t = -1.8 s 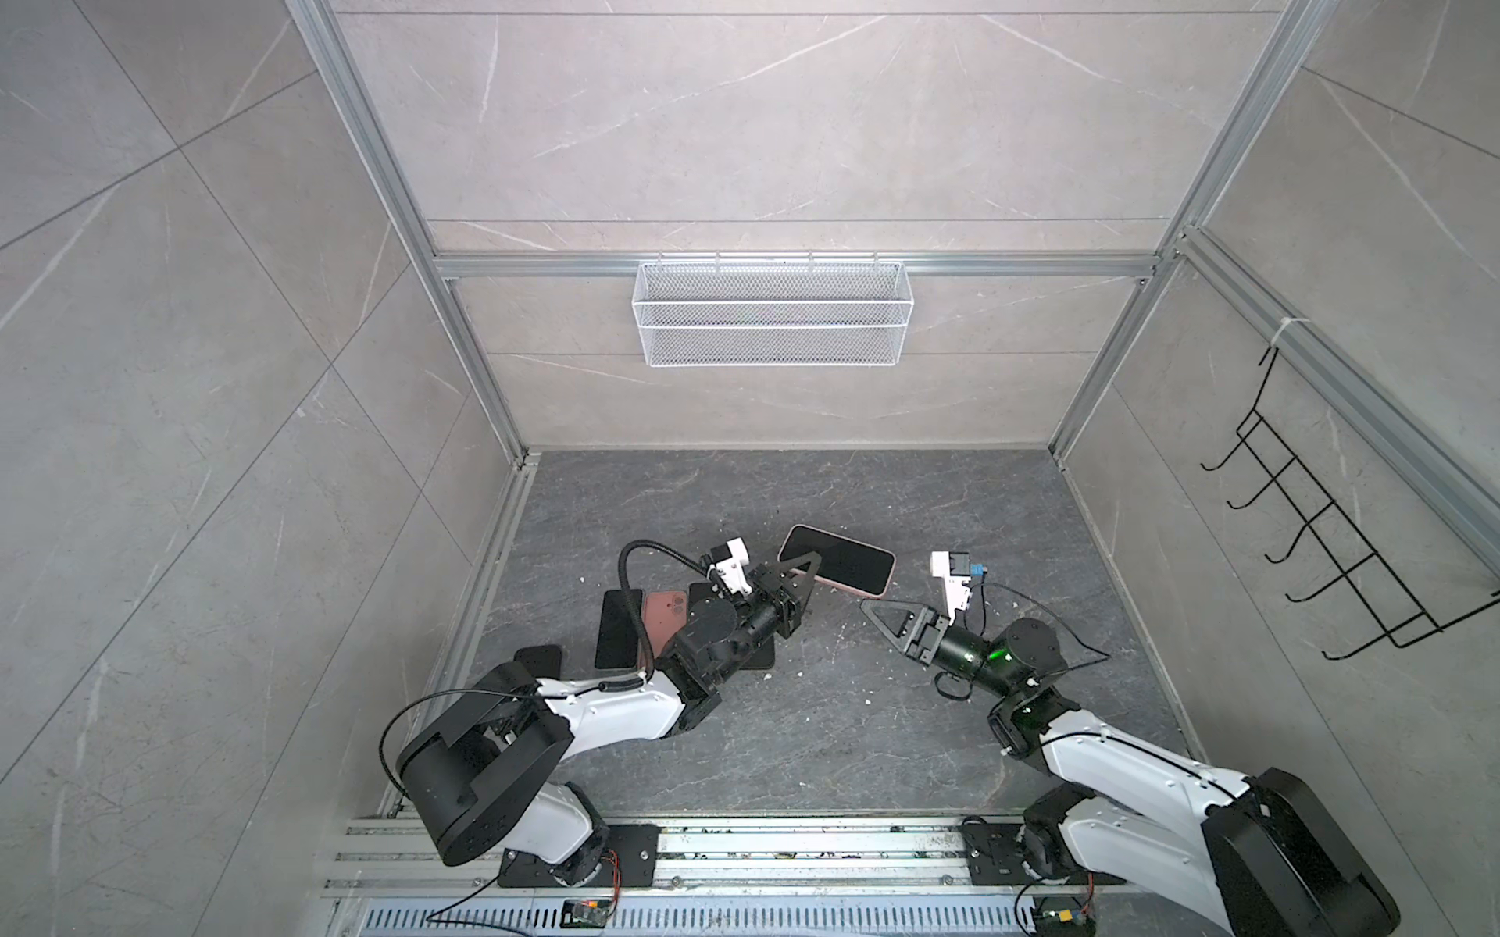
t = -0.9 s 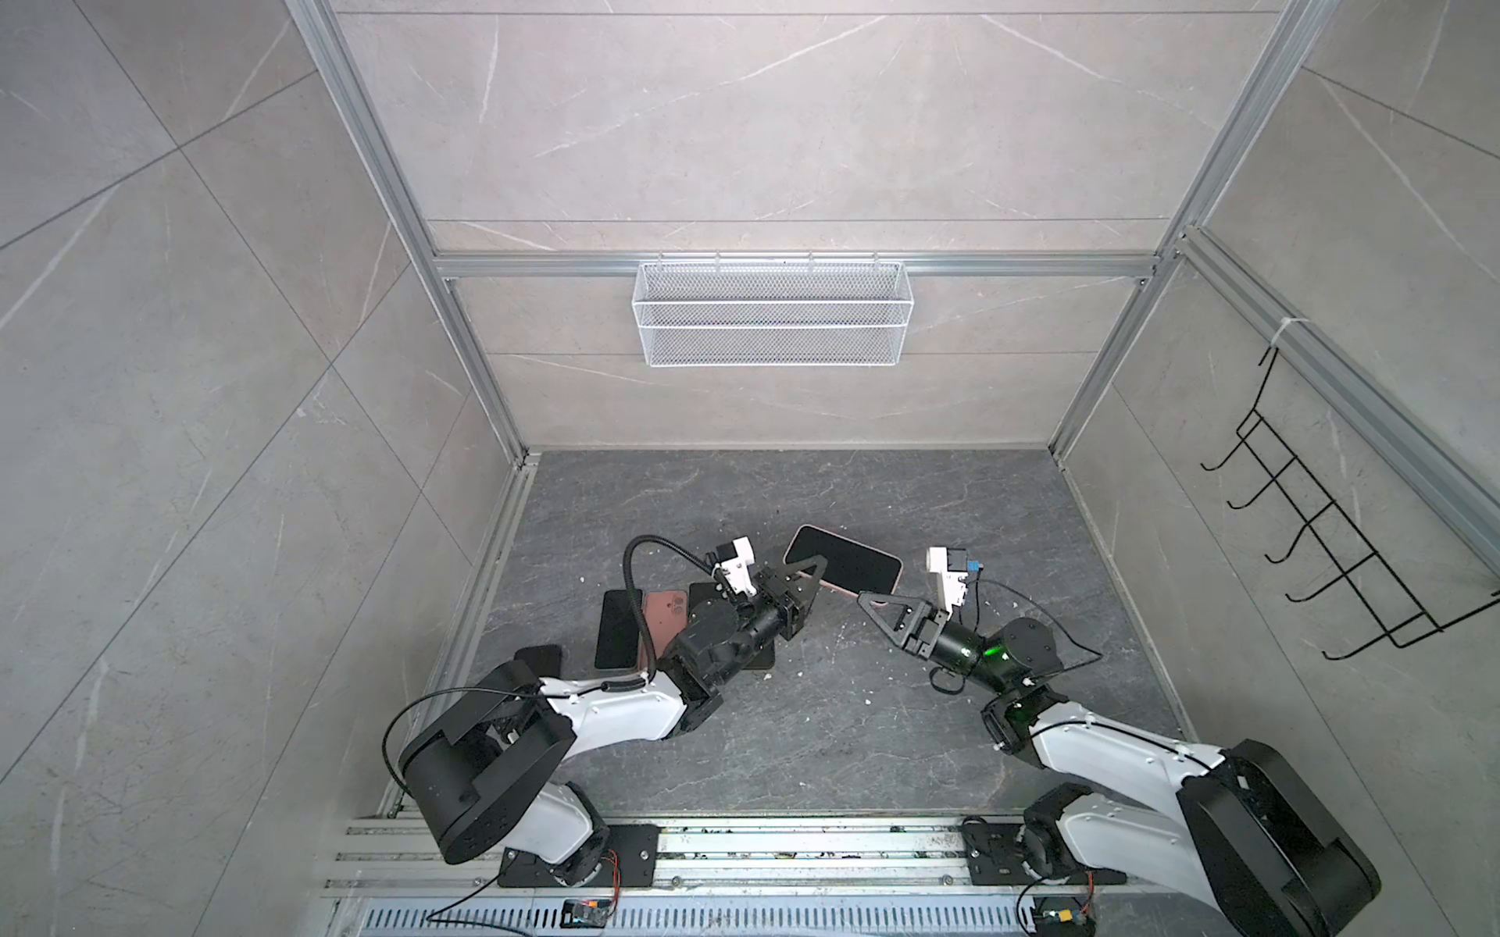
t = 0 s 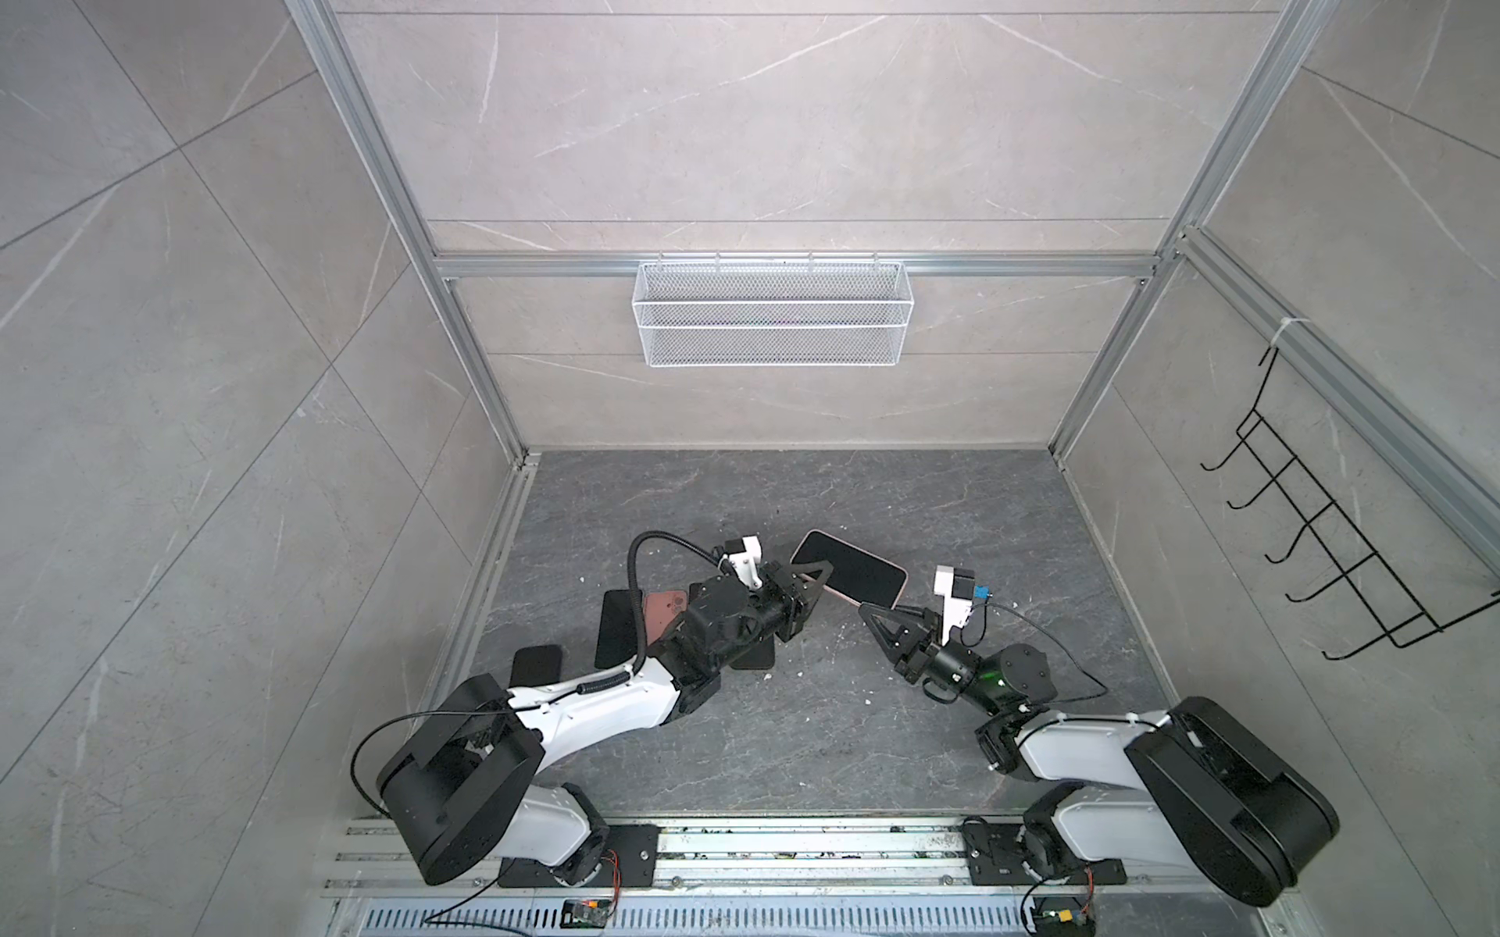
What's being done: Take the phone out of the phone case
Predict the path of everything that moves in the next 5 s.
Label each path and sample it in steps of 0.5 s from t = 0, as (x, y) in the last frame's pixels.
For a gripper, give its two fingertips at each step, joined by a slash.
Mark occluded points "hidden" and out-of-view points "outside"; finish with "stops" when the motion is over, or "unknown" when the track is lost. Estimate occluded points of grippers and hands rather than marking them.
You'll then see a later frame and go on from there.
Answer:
black smartphone: (848, 569) (818, 518) (809, 518) (812, 519) (816, 523) (819, 519) (819, 508) stops
pink phone case: (848, 572) (818, 520) (809, 520) (812, 522) (816, 525) (819, 521) (819, 510) stops
robot's left gripper: (826, 569)/(827, 564) (801, 523)/(800, 519) (792, 522)/(790, 518) (794, 524)/(793, 520) (798, 527)/(797, 523) (800, 527)/(799, 523) (804, 510)/(802, 505) stops
robot's right gripper: (861, 609)/(863, 605) (870, 619)/(877, 615) (888, 593)/(894, 582) (861, 573)/(858, 572) (861, 555)/(856, 555) (857, 553)/(856, 553) (851, 537)/(851, 537) (873, 540)/(866, 535) (869, 536)/(863, 534) (866, 525)/(861, 524) (864, 525)/(862, 525)

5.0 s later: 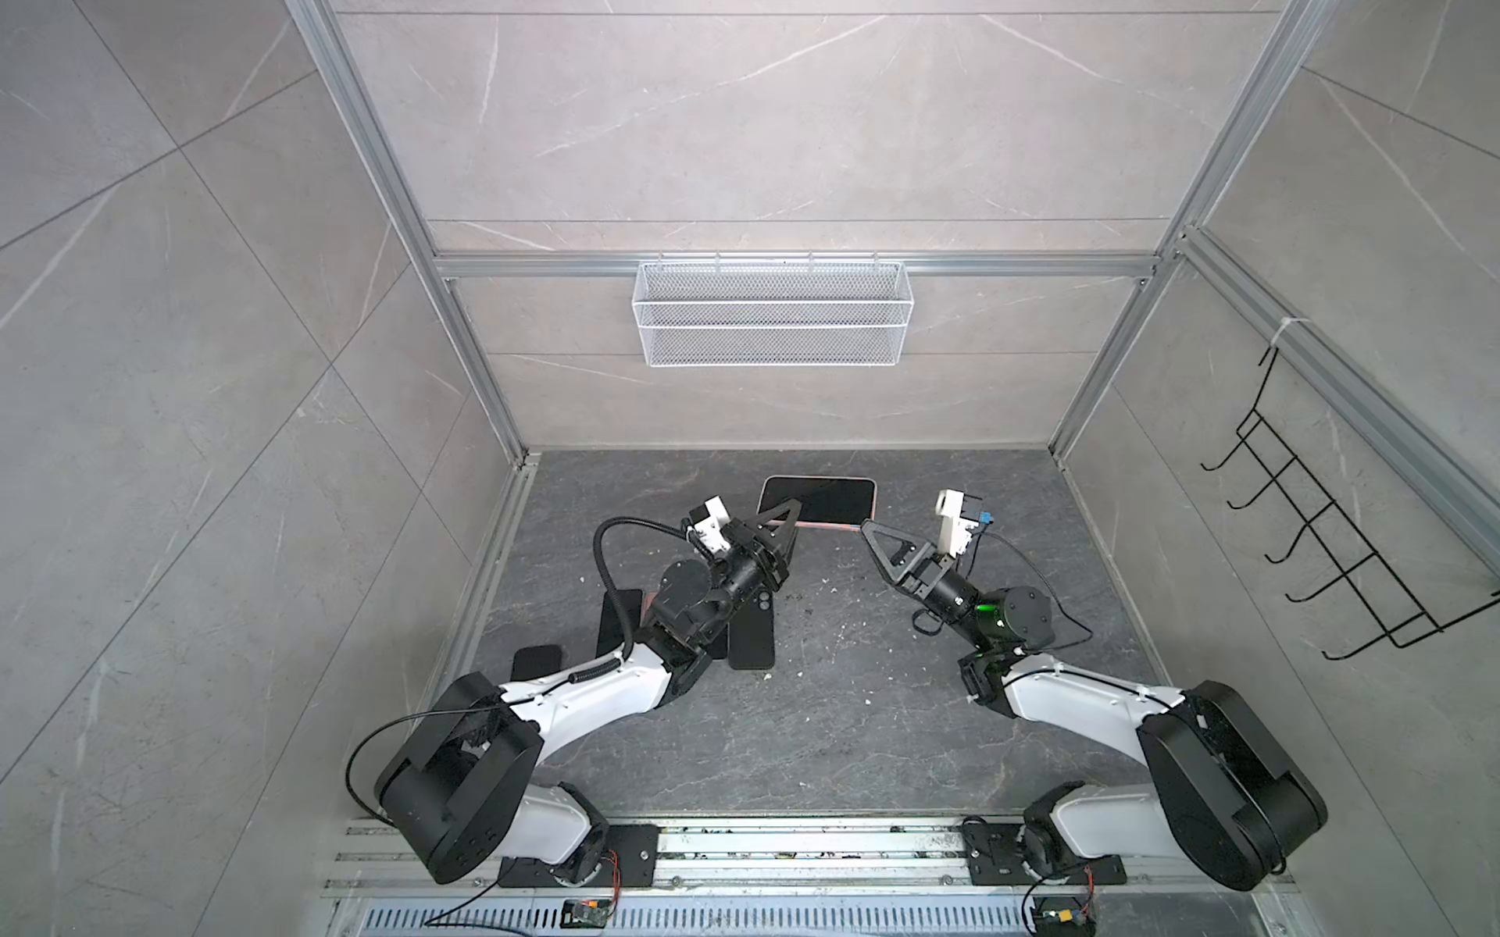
black smartphone: (818, 501) (825, 508) (824, 500) (823, 491) (828, 493) (832, 496) (827, 496) (817, 506) (814, 528) (811, 551) (809, 583)
pink phone case: (818, 504) (825, 511) (824, 502) (823, 494) (828, 495) (832, 498) (827, 498) (817, 508) (814, 531) (811, 553) (809, 586)
robot's left gripper: (802, 509)/(801, 505) (809, 513)/(808, 508) (814, 484)/(811, 480) (804, 495)/(802, 490) (808, 496)/(806, 491) (815, 501)/(813, 497) (813, 500)/(811, 496) (804, 509)/(803, 505) (826, 491)/(825, 487) (793, 544)/(795, 543) (794, 579)/(796, 580)
robot's right gripper: (864, 525)/(862, 525) (868, 536)/(868, 534) (872, 547)/(874, 546) (899, 545)/(897, 533) (878, 534)/(874, 529) (875, 528)/(870, 525) (870, 524)/(866, 522) (861, 529)/(859, 529) (890, 534)/(889, 540) (928, 561)/(939, 555) (867, 647)/(880, 630)

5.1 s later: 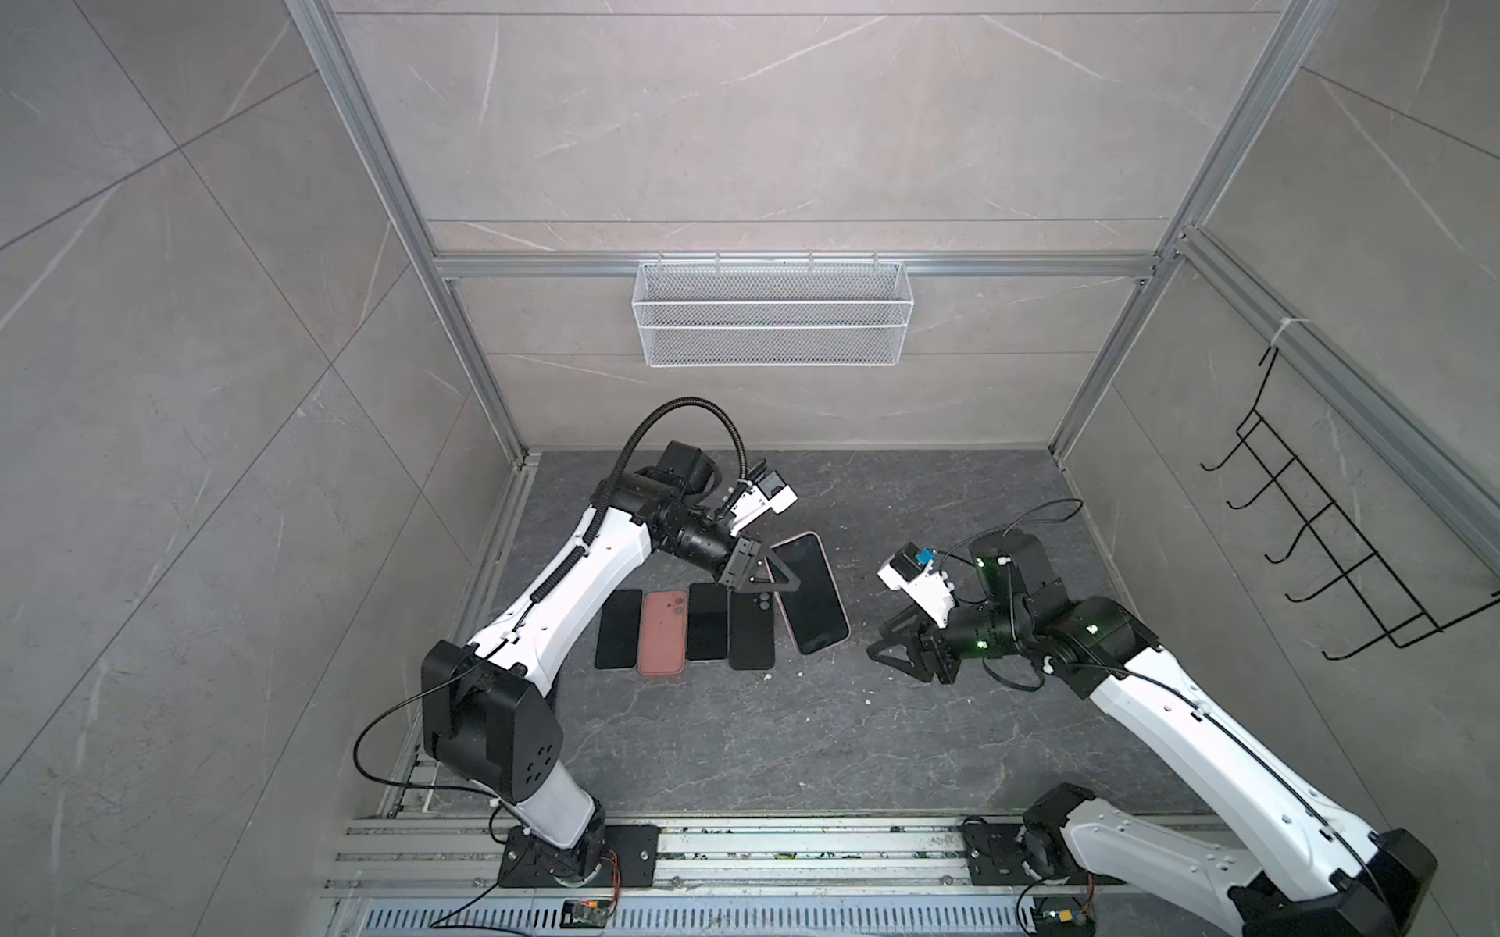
black smartphone: (809, 590) (815, 607) (813, 613) (814, 617) (816, 609) (816, 586) (812, 592) (814, 601) (827, 606) (848, 608) (857, 601)
pink phone case: (809, 593) (815, 607) (813, 613) (814, 617) (816, 610) (816, 588) (812, 595) (814, 603) (827, 607) (848, 608) (857, 603)
robot's left gripper: (796, 584)/(797, 586) (803, 598)/(804, 600) (802, 601)/(803, 604) (802, 602)/(803, 605) (821, 575)/(822, 575) (814, 564)/(815, 563) (807, 568)/(807, 568) (811, 575)/(812, 576) (819, 577)/(818, 579) (863, 581)/(864, 580) (870, 571)/(872, 568)
robot's right gripper: (869, 653)/(880, 633) (855, 667)/(855, 647) (850, 670)/(849, 655) (843, 671)/(842, 663) (828, 680)/(828, 679) (833, 653)/(837, 627) (834, 678)/(843, 653) (826, 675)/(830, 655) (829, 678)/(829, 672) (829, 678)/(829, 671) (843, 667)/(844, 661)

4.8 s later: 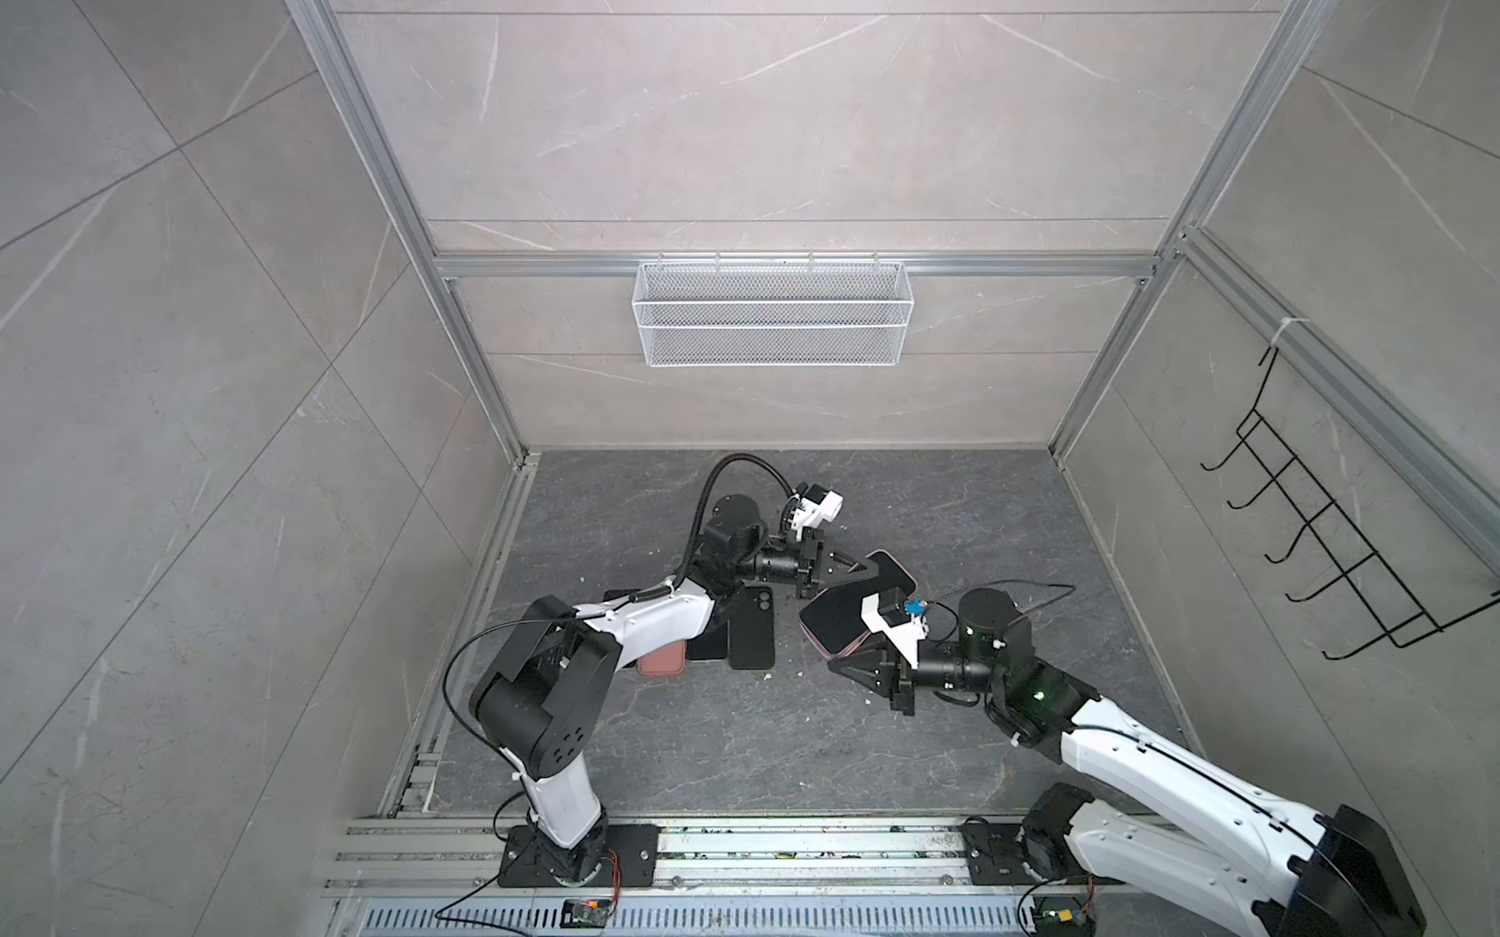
black smartphone: (858, 602) (855, 599) (852, 596) (852, 594) (853, 593) (858, 600) (873, 639) (868, 656) (861, 671) (860, 675) hidden
pink phone case: (858, 604) (855, 601) (852, 599) (852, 596) (853, 595) (858, 602) (880, 646) (882, 657) (884, 665) (884, 663) (884, 649)
robot's left gripper: (876, 576)/(877, 573) (860, 577)/(862, 574) (849, 562)/(850, 559) (854, 562)/(855, 559) (856, 563)/(857, 560) (861, 571)/(862, 568) (830, 623)/(861, 601) (847, 654)/(881, 672) (843, 667)/(873, 691) (849, 670)/(853, 673) (801, 634)/(805, 636)
robot's right gripper: (828, 664)/(829, 658) (859, 635)/(861, 631) (856, 672)/(864, 662) (855, 658)/(861, 650) (851, 655)/(859, 649) (864, 631)/(864, 631) (881, 665)/(881, 665) (881, 677)/(882, 677) (879, 680)/(880, 681) (877, 680)/(878, 680) (895, 678)/(896, 678)

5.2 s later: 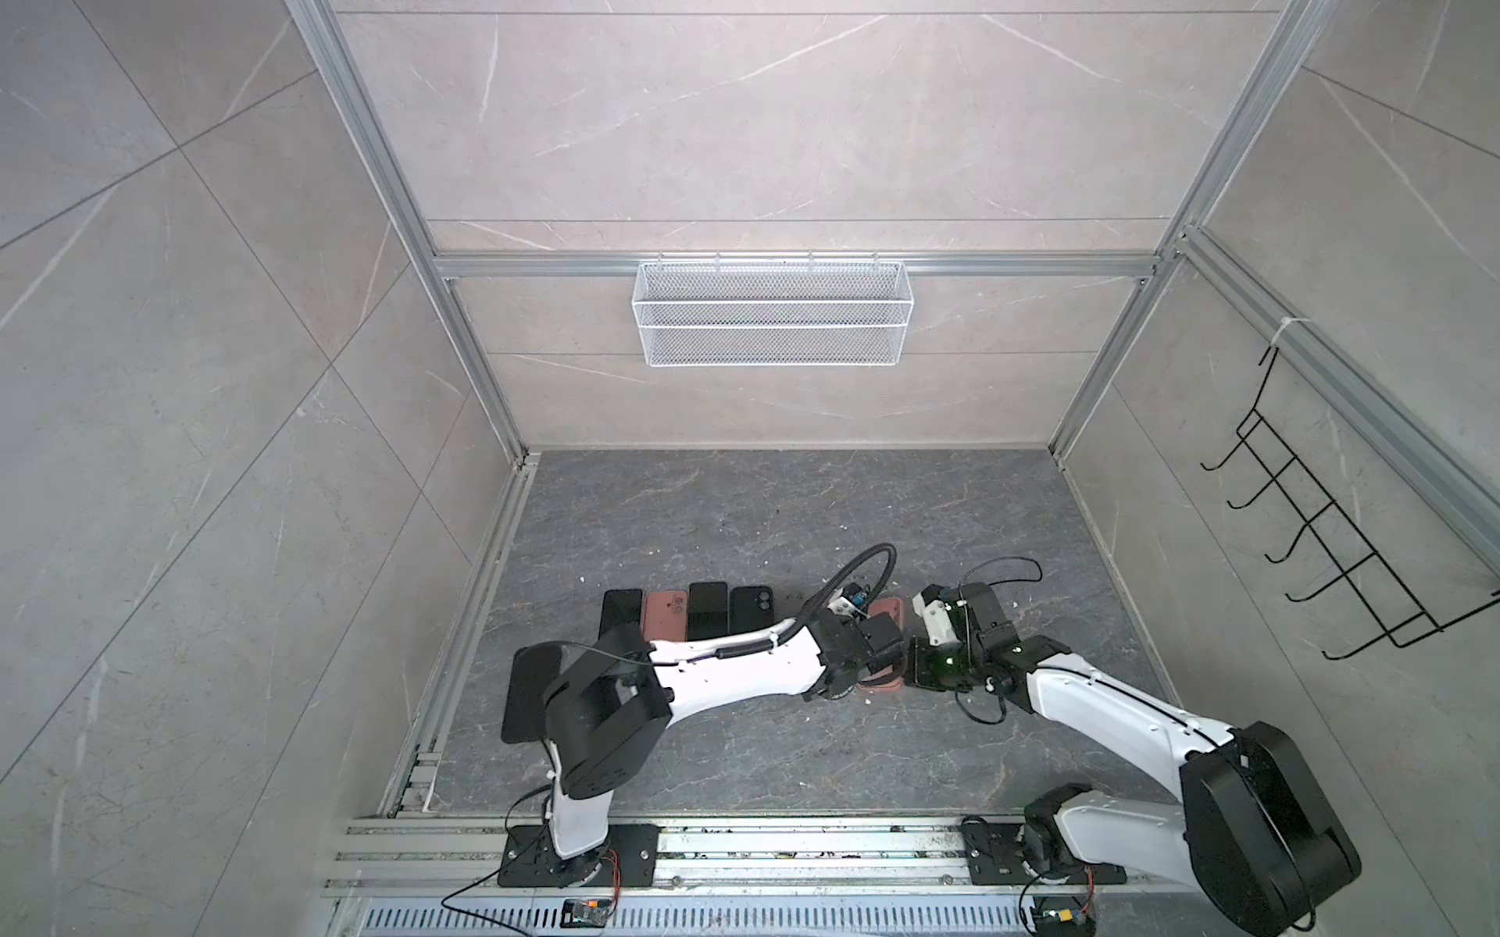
pink phone case: (884, 644) hidden (872, 632) (855, 627) (838, 621) stops
phone in black case: (532, 693) (532, 693) (532, 693) hidden hidden hidden (532, 693) (538, 641) (541, 619) (543, 611) (547, 606)
robot's left gripper: (794, 644)/(798, 646) (813, 646)/(816, 648) (816, 648)/(844, 669) (687, 609)/(739, 613) (573, 648)/(636, 626) (517, 741)/(557, 679) (534, 772)/(544, 702) (526, 690)/(544, 631) (541, 635)/(577, 583) (529, 623)/(583, 604) (522, 619)/(576, 607)
robot's right gripper: (894, 668)/(895, 668) (888, 657)/(889, 657) (886, 658)/(888, 658) (858, 641)/(859, 641) (839, 628)/(878, 634) (825, 622)/(865, 618) (818, 613)/(856, 607) (811, 611)/(850, 603) (802, 612)/(838, 605) (786, 606)/(816, 601) (776, 606)/(804, 603)

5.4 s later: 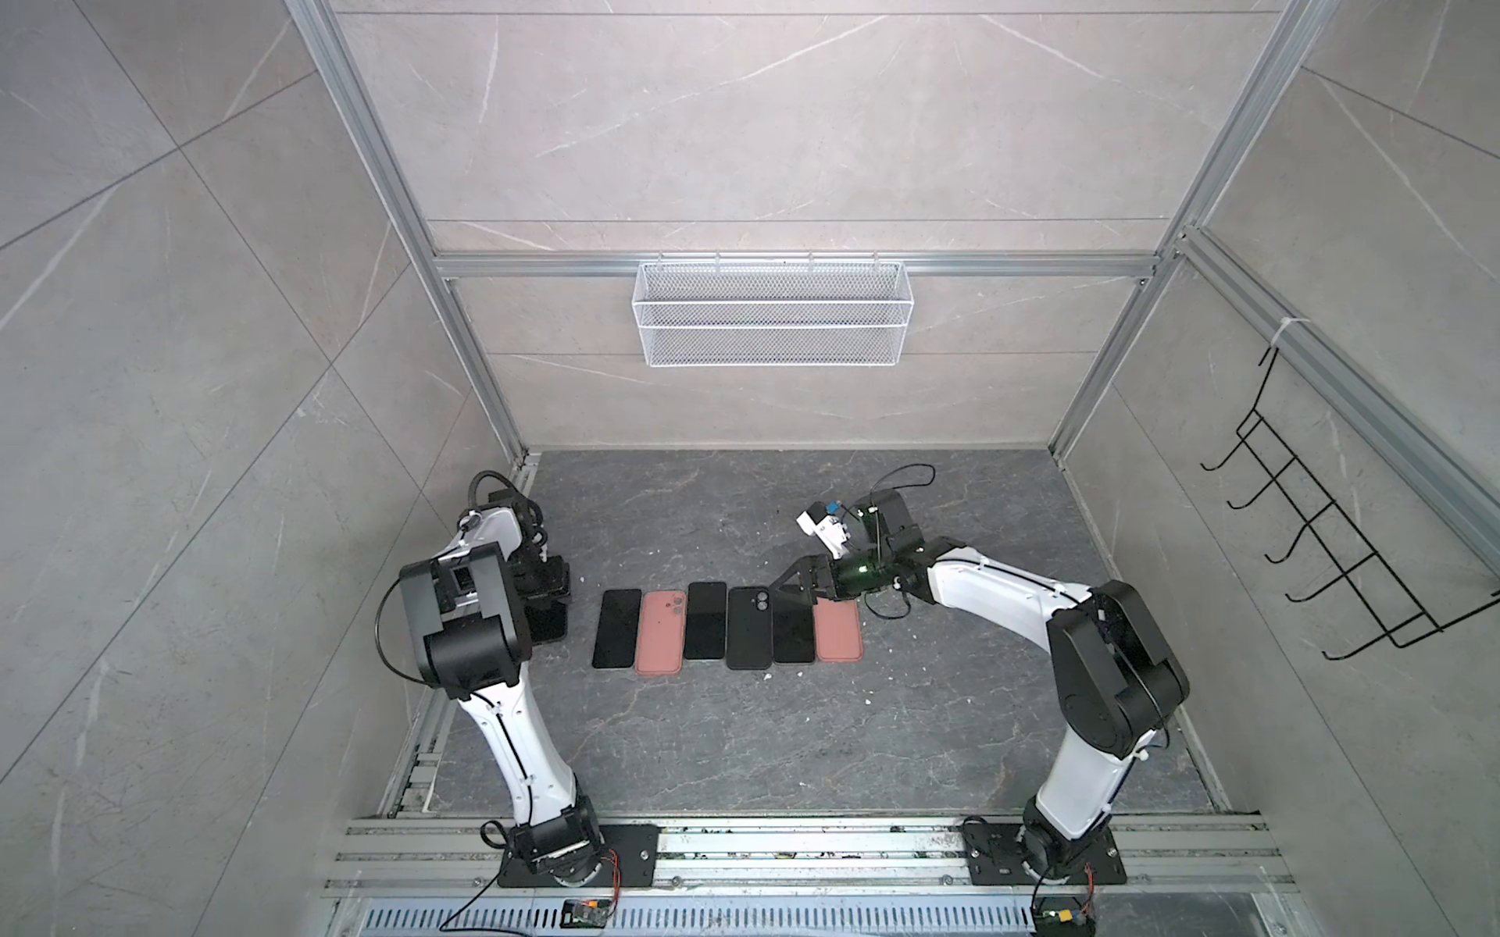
phone in black case: (548, 602) (564, 598) (588, 579) (638, 578) (679, 586) (781, 524) (797, 521) (802, 532) (815, 514) (812, 492) (802, 497)
robot's left gripper: (529, 612)/(568, 603) (545, 610)/(581, 595) (575, 584)/(603, 558) (634, 598)/(660, 570) (651, 607)/(676, 579) (722, 554)/(743, 536) (763, 514)/(768, 509) (782, 504)/(782, 502) (770, 478)/(770, 477) (774, 472)/(776, 470) (772, 485)/(773, 482)
robot's right gripper: (771, 591)/(798, 590) (765, 580)/(792, 581) (679, 608)/(706, 607) (637, 600)/(657, 598) (669, 608)/(672, 608) (807, 533)/(809, 533) (806, 544)/(807, 545) (803, 557)/(804, 558) (845, 571)/(857, 569) (837, 548)/(842, 548) (836, 540)/(837, 542)

